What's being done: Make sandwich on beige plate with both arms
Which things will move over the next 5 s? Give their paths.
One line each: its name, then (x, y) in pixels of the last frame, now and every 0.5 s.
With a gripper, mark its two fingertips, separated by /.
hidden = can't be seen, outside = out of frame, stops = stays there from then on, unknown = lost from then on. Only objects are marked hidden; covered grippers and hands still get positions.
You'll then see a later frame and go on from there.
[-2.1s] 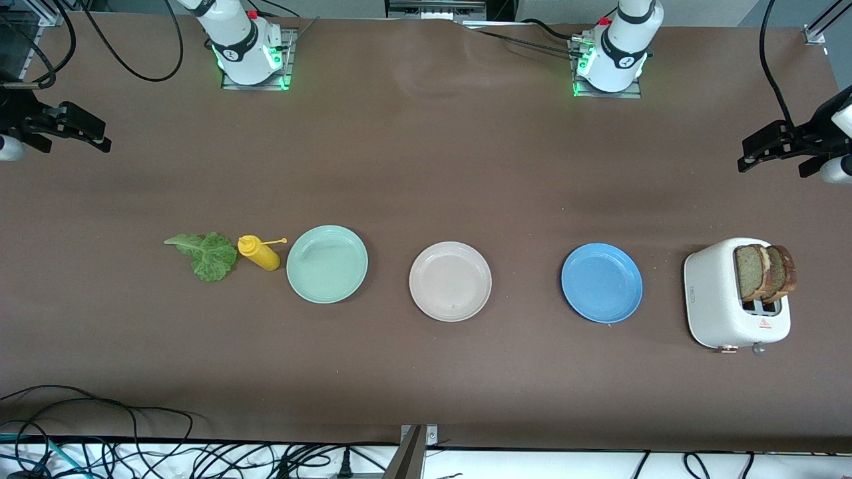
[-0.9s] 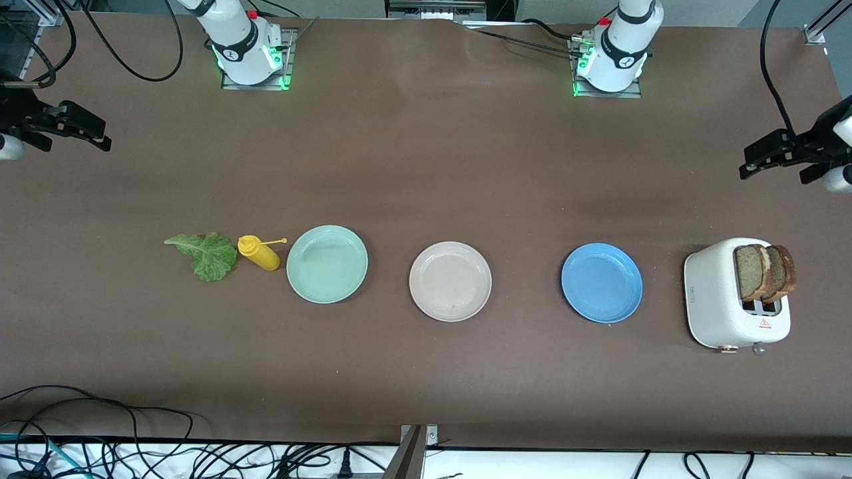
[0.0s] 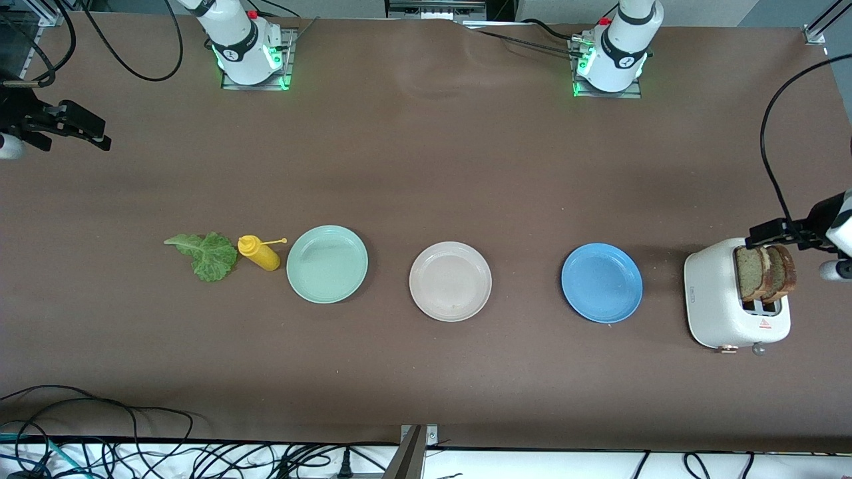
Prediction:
robot's left gripper: (748, 244)/(796, 245) (741, 261)/(787, 264) (746, 264)/(791, 269) (747, 270)/(792, 274) (746, 275)/(791, 279) (744, 275)/(790, 279) (741, 278)/(785, 282) (735, 279)/(778, 283) (730, 280)/(773, 283) (731, 281)/(759, 283) (738, 280)/(756, 284)

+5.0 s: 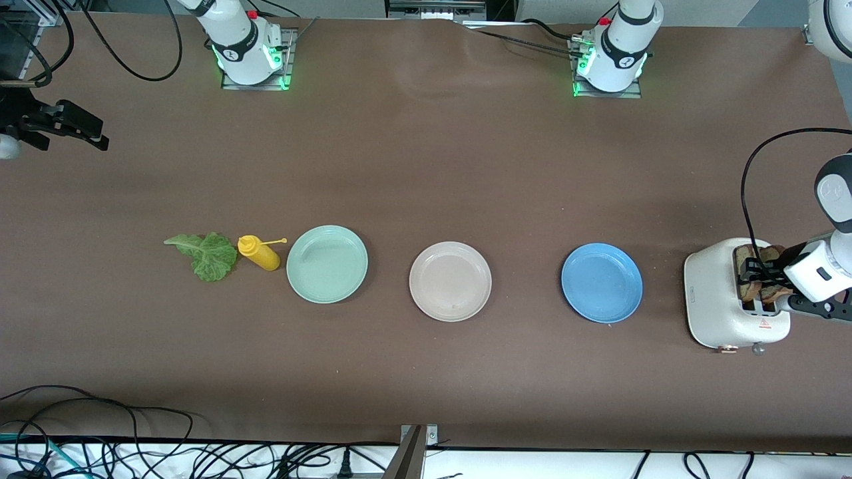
bread slice: (752, 273) (754, 273) (760, 275) (750, 279) (723, 282) (642, 280) (568, 274) (517, 263) (478, 263) (460, 274) (450, 276)
robot's left gripper: (739, 280)/(756, 284) (751, 281)/(757, 283) (769, 284)/(776, 285) (777, 287)/(782, 288) (743, 290)/(746, 290) (651, 289)/(654, 289) (585, 286)/(587, 285) (531, 274)/(533, 274) (477, 278)/(479, 277) (471, 289)/(473, 289) (463, 288)/(465, 287)

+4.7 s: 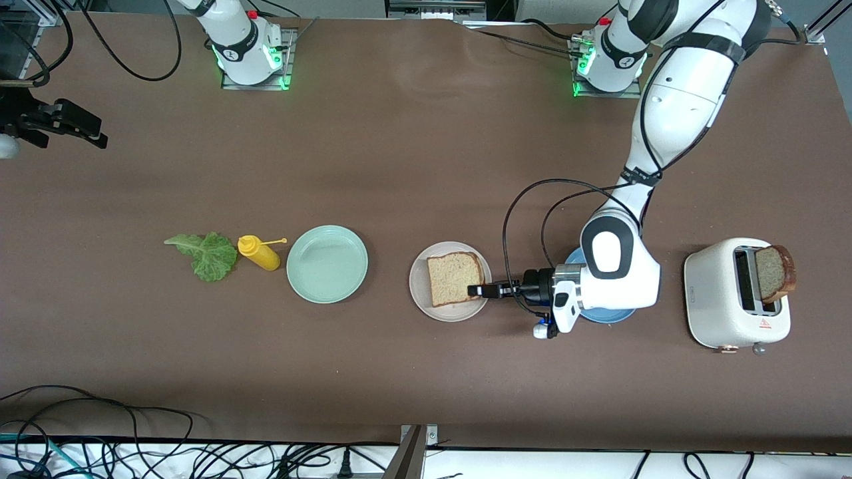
robot's left gripper: (467, 290)/(469, 289) (460, 287)/(462, 286) (459, 292)/(470, 291) (474, 301)/(491, 299) (502, 310)/(523, 309) (544, 316)/(570, 315) (596, 304)/(629, 305) (644, 294)/(684, 296) (670, 287)/(713, 289) (692, 275)/(737, 278) (698, 271)/(745, 275)
robot's right gripper: (48, 143)/(103, 143) (47, 143)/(102, 143) (47, 143)/(102, 143) (47, 144)/(102, 144) (68, 172)/(120, 173) (95, 194)/(142, 186) (115, 238)/(153, 215) (158, 258)/(183, 229) (181, 267)/(200, 238) (194, 256)/(202, 242) (186, 256)/(189, 253)

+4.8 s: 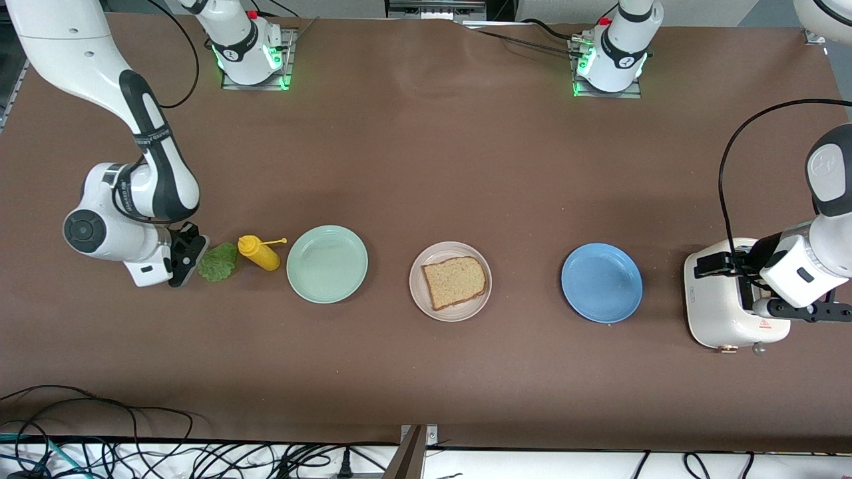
green lettuce leaf: (210, 258) (194, 259) (200, 259) (273, 261) (343, 269) (396, 279) (431, 279) (438, 278) stops
robot's left gripper: (697, 272)/(742, 276) (704, 269)/(751, 273) (724, 269)/(773, 271) (749, 270)/(801, 270) (759, 271)/(809, 273) (769, 270)/(818, 275) (761, 273)/(808, 278) (764, 272)/(799, 277) (776, 273)/(785, 274) stops
robot's right gripper: (193, 254)/(195, 251) (166, 255)/(168, 252) (180, 244)/(182, 241) (261, 238)/(265, 236) (337, 243)/(340, 243) (408, 262)/(411, 263) (442, 266)/(444, 267) (438, 260)/(459, 269) (405, 261)/(438, 275) (343, 258)/(382, 267) (244, 249)/(288, 242)

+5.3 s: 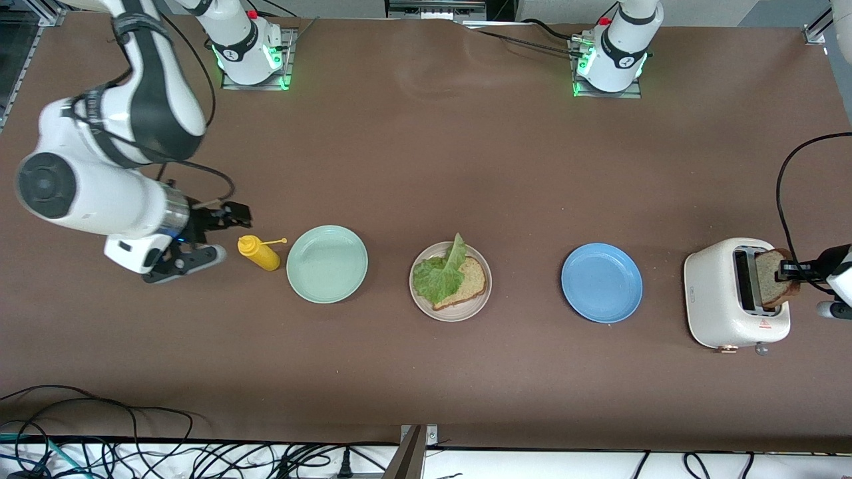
bread slice: (776, 278) (784, 278) (788, 282) (777, 287) (764, 292) (756, 293) stops
yellow mustard squeeze bottle: (260, 253) (260, 253) (260, 253) (262, 252) (264, 250) (268, 251) (273, 253) (286, 263) (299, 273) (334, 273) (368, 255)
robot's left gripper: (777, 277)/(781, 277) (791, 275)/(795, 276) (794, 276)/(798, 276) (803, 279)/(807, 279) (781, 284)/(784, 284) (775, 286)/(777, 286) stops
robot's right gripper: (205, 238)/(246, 224) (172, 239)/(201, 215) (190, 248)/(205, 217) (212, 263)/(219, 229) (261, 263)/(263, 228) (269, 264)/(271, 231) (280, 261)/(282, 242) (280, 259)/(281, 249) (288, 274)/(289, 270) (334, 272)/(335, 268) (365, 259)/(367, 254)

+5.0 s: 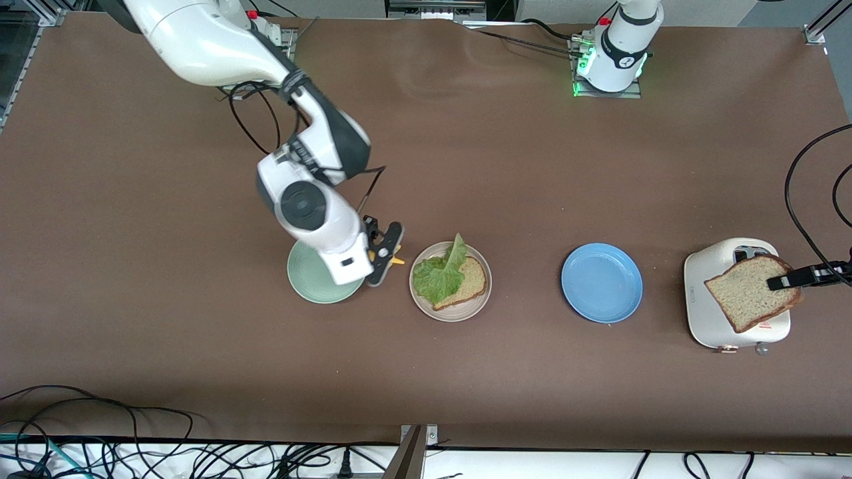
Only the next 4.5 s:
bread slice: (752, 293) (752, 293) (752, 293) (752, 293) (749, 293) (731, 294) (713, 295) (685, 293) (639, 285) (592, 277)
yellow mustard squeeze bottle: (370, 254) (369, 242) (375, 241) (364, 245) (336, 255) (319, 256) (303, 258) (289, 257) (280, 251) (272, 245)
robot's left gripper: (769, 285)/(771, 285) (769, 285)/(771, 285) (769, 285)/(771, 284) (768, 285)/(770, 284) (767, 285)/(769, 285) (752, 287)/(754, 287) (733, 288)/(734, 288) (711, 289)/(712, 289) (671, 285)/(672, 285) (615, 273)/(615, 273)
robot's right gripper: (367, 258)/(368, 254) (379, 252)/(380, 248) (381, 249)/(382, 246) (370, 256)/(371, 252) (352, 268)/(354, 264) (336, 274)/(338, 270) (314, 272)/(314, 268) (289, 256)/(289, 251) (279, 249)/(279, 245) (278, 246)/(278, 242)

